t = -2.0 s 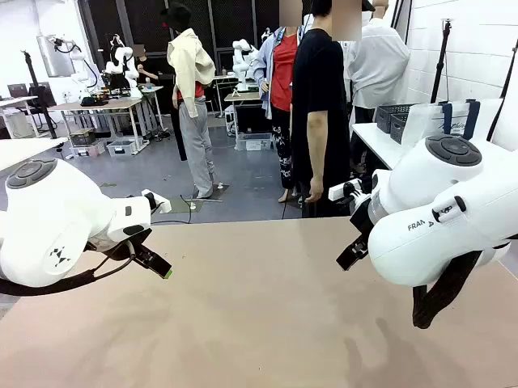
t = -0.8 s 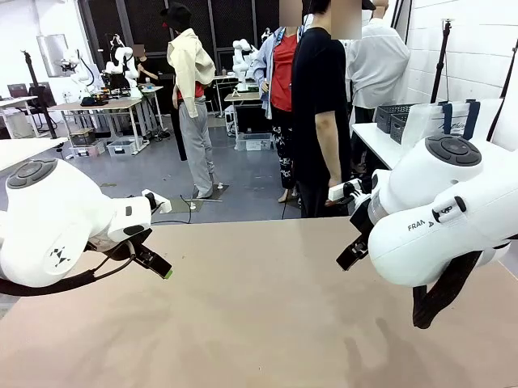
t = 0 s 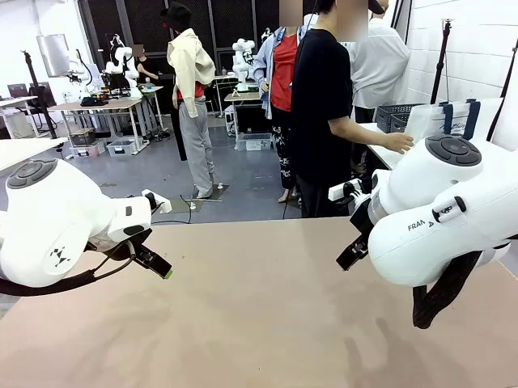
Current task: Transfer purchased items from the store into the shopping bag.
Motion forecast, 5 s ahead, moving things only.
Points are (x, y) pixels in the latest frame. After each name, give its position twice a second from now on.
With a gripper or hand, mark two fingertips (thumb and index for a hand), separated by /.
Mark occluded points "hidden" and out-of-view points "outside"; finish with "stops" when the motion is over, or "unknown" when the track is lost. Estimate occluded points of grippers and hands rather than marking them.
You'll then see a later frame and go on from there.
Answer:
white shopping bag with navy handles: (451, 133) (452, 133) (434, 116) (390, 132) (345, 148) (301, 163) (276, 206) (260, 233) (258, 236) (256, 239) (257, 241)
hand on the left: (403, 134)/(414, 140) (406, 133)/(414, 135) (390, 122)/(397, 128) (350, 132)/(355, 139) (311, 142)/(313, 149) (271, 152)/(271, 160) (256, 167)/(254, 176) (249, 180)/(245, 189) (254, 190)/(246, 197) (259, 200)/(247, 205) (247, 190)/(243, 199)
hand on the right: outside outside (387, 124)/(393, 132) (369, 150)/(370, 159) (351, 177)/(346, 186) (333, 204)/(323, 213) (305, 242)/(308, 258) (293, 259)/(306, 279) (308, 245)/(322, 265) (323, 231)/(338, 251) (363, 198)/(376, 206)
robot's left gripper: (168, 276)/(143, 260) (168, 276)/(143, 260) (168, 276)/(143, 260) (168, 276)/(143, 260) (168, 276)/(143, 260) (168, 276)/(143, 260) (168, 276)/(143, 260) (169, 278)/(143, 263) (181, 265)/(155, 254) (174, 216)/(148, 210) (181, 177)/(154, 176)
robot's right gripper: (368, 248)/(342, 267) (368, 248)/(342, 267) (368, 248)/(342, 267) (368, 248)/(342, 267) (368, 248)/(342, 267) (368, 248)/(342, 267) (368, 248)/(342, 267) (366, 252)/(339, 271) (355, 246)/(328, 264) (347, 196)/(317, 210) (329, 162)/(298, 173)

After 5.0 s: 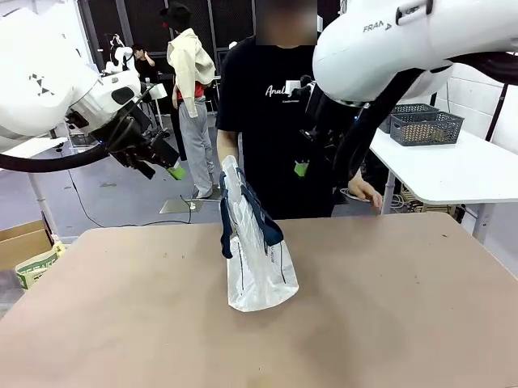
dark gray plastic basket: (426, 128) (426, 128) (426, 128) (426, 128) (426, 128) (426, 128) (426, 128) (427, 128) (426, 127) (421, 126) (410, 126)
hand on the left: (247, 190)/(243, 199) (263, 205)/(256, 210) (253, 200)/(248, 207) (262, 210)/(256, 215) (299, 216)/(291, 223) (335, 204)/(329, 212) (349, 197)/(346, 203) (358, 198)/(353, 204) (369, 177)/(367, 184) (388, 129)/(393, 140) (378, 125)/(384, 135)
hand on the right: (363, 198)/(376, 206) (365, 196)/(375, 196) (344, 196)/(356, 200) outside outside (384, 119)/(383, 128) (394, 116)/(394, 129) (400, 120)/(401, 133) (399, 124)/(401, 135) outside outside
robot's left gripper: (181, 177)/(154, 176) (181, 179)/(154, 178) (198, 180)/(169, 186) (200, 168)/(172, 176) (207, 167)/(179, 177) (221, 174)/(192, 188) (226, 173)/(198, 188) (226, 170)/(199, 187) (225, 183)/(198, 199) (227, 185)/(199, 202) (229, 180)/(202, 197)
robot's right gripper: (329, 162)/(298, 173) (328, 164)/(297, 174) (300, 155)/(268, 163) (283, 156)/(250, 164) (280, 157)/(247, 164) (267, 162)/(234, 167) (265, 163)/(232, 167) (266, 163)/(234, 166) (265, 170)/(232, 172) (263, 175)/(230, 178) (262, 178)/(229, 180)

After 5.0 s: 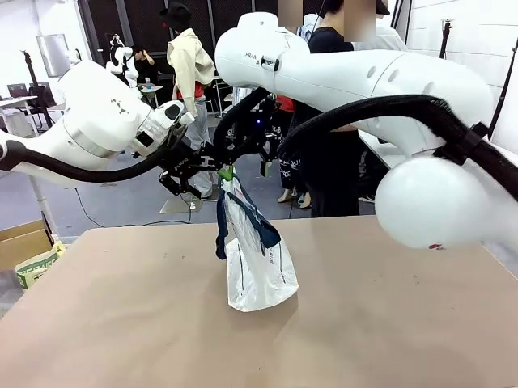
white shopping bag with navy handles: (255, 243) (256, 242) (256, 242) (256, 242) (254, 241) (252, 238) (244, 220) (238, 210) (231, 205) (231, 202) (240, 206)
dark gray plastic basket: (410, 126) (396, 131) (380, 145) (363, 160) (360, 172) (364, 188) (374, 212) (386, 234) (391, 248) stops
brown notebook: hidden hidden hidden (367, 162) (362, 174) (364, 190) (370, 212) (380, 232) (384, 245) stops
white glue stick: hidden hidden hidden hidden hidden hidden hidden (350, 221) (352, 232) stops
hand on the left: (378, 125)/(384, 135) (364, 128)/(366, 138) (348, 139)/(347, 150) (332, 149)/(328, 161) (323, 155)/(320, 171) (327, 162)/(322, 185) (330, 179)/(325, 204) (334, 196)/(329, 221) (337, 208)/(333, 229) (337, 207)/(330, 229) (366, 216)/(354, 231)
hand on the right: outside outside outside outside outside (377, 152)/(387, 157) (382, 171)/(393, 174) (388, 186)/(397, 190) (384, 194)/(395, 200) (382, 193)/(393, 200) (383, 187)/(393, 192)
robot's left gripper: (229, 180)/(202, 197) (230, 179)/(203, 196) (229, 181)/(202, 197) (226, 184)/(200, 201) (225, 192)/(208, 202) (222, 196)/(217, 199) (201, 198)/(201, 198) (179, 206)/(179, 207) (166, 209)/(166, 209) (167, 204)/(167, 204) (179, 203)/(179, 203)
robot's right gripper: (262, 178)/(229, 180) (263, 168)/(230, 170) (259, 174)/(226, 176) (260, 179)/(228, 181) (254, 186)/(235, 187) (245, 187)/(243, 187) (253, 167)/(252, 167) (283, 160)/(282, 161) (295, 158)/(294, 158) (286, 152)/(285, 152) (281, 152)/(281, 153)

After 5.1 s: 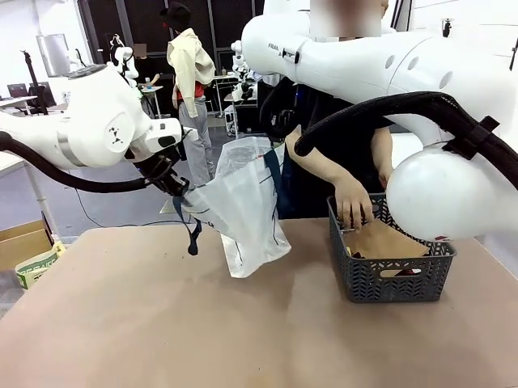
white shopping bag with navy handles: (241, 207) (244, 212) (248, 215) stops
brown notebook: (384, 245) (384, 245) (385, 245) (387, 245) (388, 245) (392, 235) (392, 219) (384, 154) (330, 149) (289, 129) (258, 120)
black stapler: (363, 260) (363, 260) (363, 260) hidden hidden (370, 255) (368, 242) (350, 152) (257, 123) (226, 130) (230, 157)
hand on the left: (372, 217)/(359, 232) (375, 237)/(365, 250) (374, 246)/(368, 259) (374, 248)/(369, 260) (373, 250)/(366, 260) (378, 241)/(363, 258) (381, 227)/(367, 250) (346, 145)/(346, 169) (254, 113)/(259, 134) (221, 117)/(219, 141) (224, 132)/(221, 157)
hand on the right: (384, 186)/(393, 190) (378, 176)/(389, 175) (375, 161)/(388, 167) (374, 168)/(387, 175) (379, 211)/(389, 217) (382, 220)/(393, 221) (383, 199)/(394, 204) (397, 151)/(402, 161) (347, 150)/(345, 162) (299, 142)/(294, 150) (288, 138)/(283, 147)
robot's left gripper: (184, 204)/(184, 204) (191, 204)/(191, 204) (199, 211)/(199, 211) (200, 204)/(200, 204) stops
robot's right gripper: (279, 153)/(278, 154) (275, 159)/(274, 159) (273, 167)/(273, 167) stops

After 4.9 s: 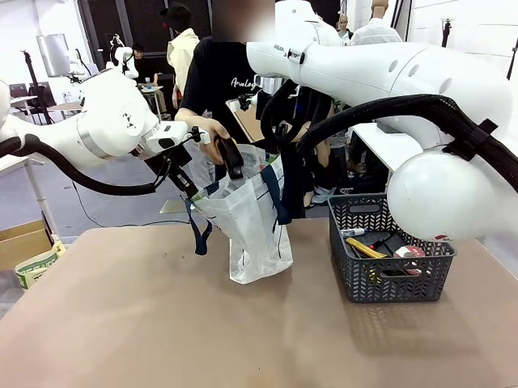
brown notebook: (261, 120) (247, 121) (237, 123) (227, 125) (219, 128) (220, 137) hidden hidden hidden hidden hidden
yellow utility knife: (366, 249) (366, 249) (366, 249) (366, 249) (366, 249) (366, 249) (366, 249) (366, 249) (368, 252) (369, 242) (340, 214)
red and black hand tool: (382, 244) (382, 244) (382, 244) (382, 244) (382, 244) (382, 244) (382, 244) (382, 244) (386, 247) (388, 232) (384, 215)
hand on the left: (228, 137)/(220, 161) (209, 116)/(224, 142) (204, 107)/(221, 126) (202, 102)/(216, 111) (200, 100)/(213, 101) (202, 107)/(215, 106) (211, 102)/(221, 104) (316, 195)/(310, 202) (376, 255)/(364, 259) (368, 231)/(362, 242) (337, 201)/(334, 213)
hand on the right: (290, 139)/(285, 148) (281, 134)/(277, 144) (282, 136)/(278, 145) (286, 140)/(281, 147) (295, 143)/(290, 149) (326, 146)/(323, 153) (348, 154)/(353, 169) (372, 209)/(392, 220) (382, 245)/(401, 247) (382, 224)/(394, 228) (378, 205)/(388, 212)
robot's left gripper: (200, 204)/(200, 204) (200, 204)/(200, 204) (200, 204)/(200, 204) (200, 204)/(200, 204) (200, 204)/(200, 204) (200, 204)/(200, 204) (200, 204)/(200, 204) (200, 204)/(200, 204) (200, 204)/(200, 204) (199, 201)/(199, 200) (193, 192)/(192, 192)

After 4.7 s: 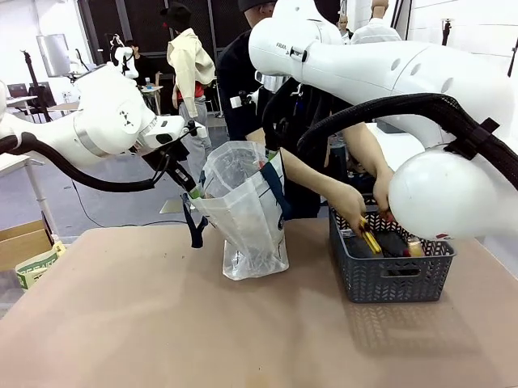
yellow utility knife: (369, 238) (321, 199) (272, 160) (224, 120) (221, 145) hidden hidden hidden hidden hidden hidden
red and black hand tool: (388, 226) (382, 207) (375, 189) (368, 170) hidden (222, 138) (224, 158) hidden hidden hidden hidden
small bottle with red cap: (414, 253) (412, 255) (411, 257) (410, 259) (410, 259) (410, 259) (410, 259) (410, 259) (407, 258) (394, 240) hidden
hand on the left: (365, 221)/(361, 235) (318, 187)/(316, 199) (271, 153)/(272, 162) (224, 118)/(227, 126) (215, 135)/(218, 155) (207, 122)/(216, 149) (216, 101)/(217, 124) (229, 110)/(237, 125) (261, 128)/(271, 142) (314, 146)/(316, 157) (352, 202)/(347, 213)
hand on the right: (382, 216)/(392, 221) (376, 199)/(386, 206) (370, 181)/(379, 192) (364, 164)/(373, 178) (268, 127)/(269, 141) (219, 132)/(228, 147) (226, 140)/(235, 150) (257, 137)/(268, 146) (377, 240)/(404, 248) (382, 239)/(401, 245) (382, 242)/(394, 253)

